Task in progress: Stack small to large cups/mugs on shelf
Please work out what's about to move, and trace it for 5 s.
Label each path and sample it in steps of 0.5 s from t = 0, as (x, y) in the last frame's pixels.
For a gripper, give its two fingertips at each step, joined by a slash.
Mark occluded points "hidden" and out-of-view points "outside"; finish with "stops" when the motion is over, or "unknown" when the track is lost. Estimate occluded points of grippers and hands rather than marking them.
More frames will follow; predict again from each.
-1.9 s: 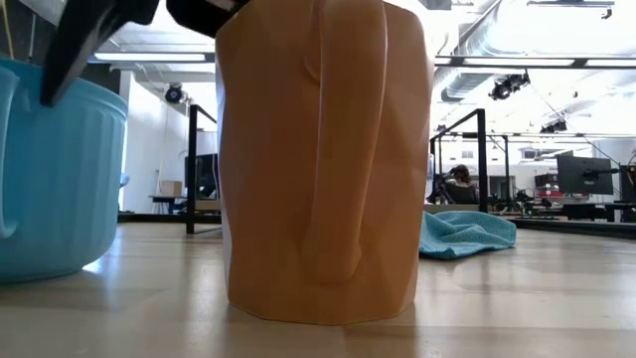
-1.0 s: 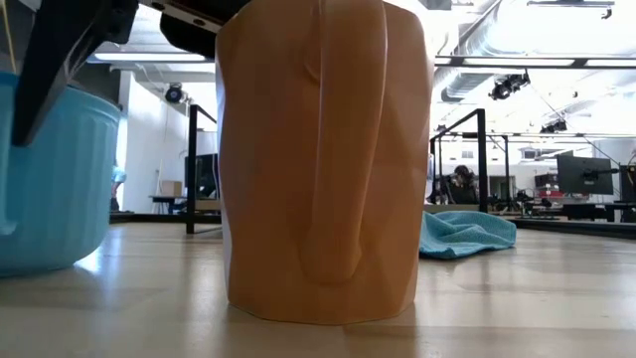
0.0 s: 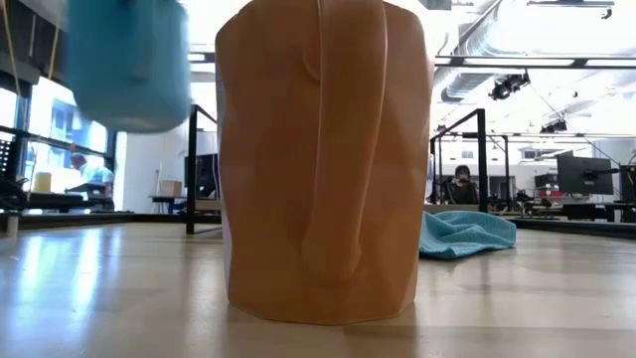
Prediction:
robot's left gripper: (150, 8)/(135, 3) (270, 0)/outside (306, 51)/(301, 51) (328, 87)/(324, 87) (334, 112)/(330, 113) (340, 129)/(336, 130) (335, 138)/(331, 139) (347, 135)/(343, 136) (342, 136)/(338, 137) (336, 129)/(332, 130) (340, 122)/(336, 123)

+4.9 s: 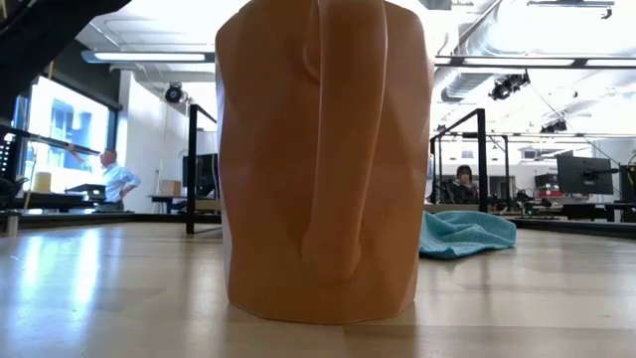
robot's left gripper: (338, 123)/(334, 123) (344, 141)/(340, 141) (344, 143)/(340, 144) (346, 141)/(341, 142) (344, 150)/(339, 150) (349, 150)/(342, 151) (350, 151)/(340, 153) (350, 150)/(340, 152) (352, 150)/(338, 153) (354, 141)/(337, 145) (378, 79)/(364, 85)

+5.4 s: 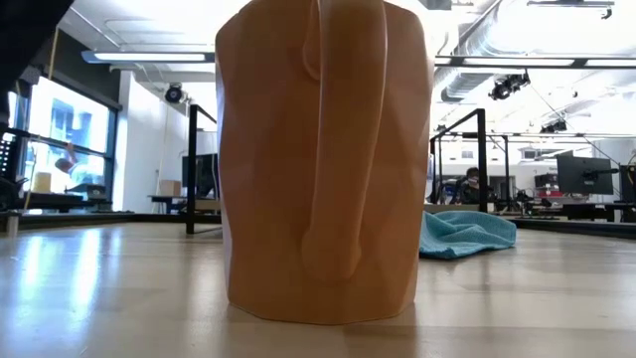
robot's left gripper: (373, 22)/(362, 24) outside outside outside outside outside outside outside outside outside outside
robot's right gripper: outside outside outside outside outside outside outside outside outside/(420, 25) (303, 35)/(397, 94) (312, 85)/(360, 110)

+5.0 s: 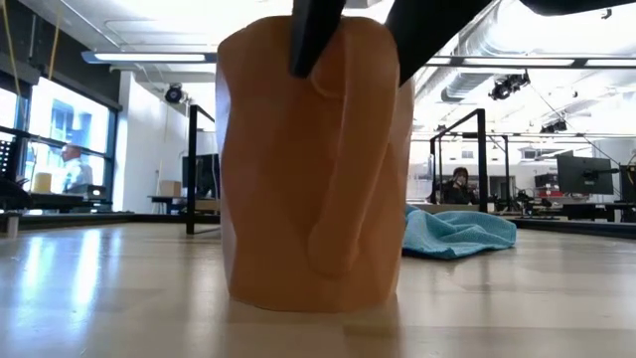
orange faceted mug: (313, 163) (290, 155) (266, 148) (242, 140) (245, 138) (262, 112) (264, 110) (259, 122) (261, 132) (258, 139) (259, 146)
robot's right gripper: (312, 85)/(360, 110) (329, 100)/(342, 106) (272, 98)/(283, 102) (258, 95)/(266, 98) (251, 98)/(257, 100) (273, 71)/(278, 73) (258, 81)/(262, 83) (249, 95)/(252, 97) (256, 110)/(258, 111) (256, 117)/(258, 118) (257, 124)/(259, 125)

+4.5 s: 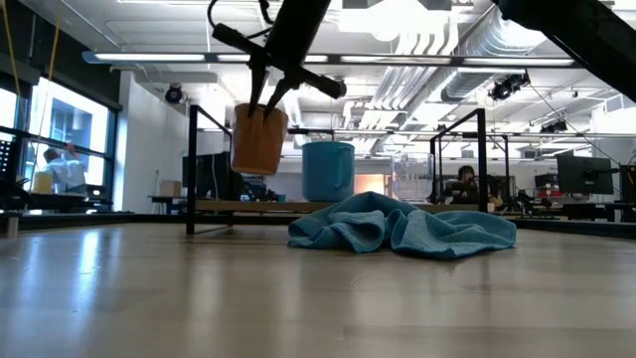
orange faceted mug: (258, 139) (259, 146) (251, 161) (253, 166) stops
robot's right gripper: (256, 117)/(258, 118) (257, 124)/(259, 125) (248, 140)/(250, 141) (250, 144)/(252, 145) (252, 145)/(255, 146) (245, 142)/(254, 146) (243, 141)/(252, 145) (248, 139)/(257, 143) (243, 123)/(258, 131) (267, 29)/(281, 41) outside

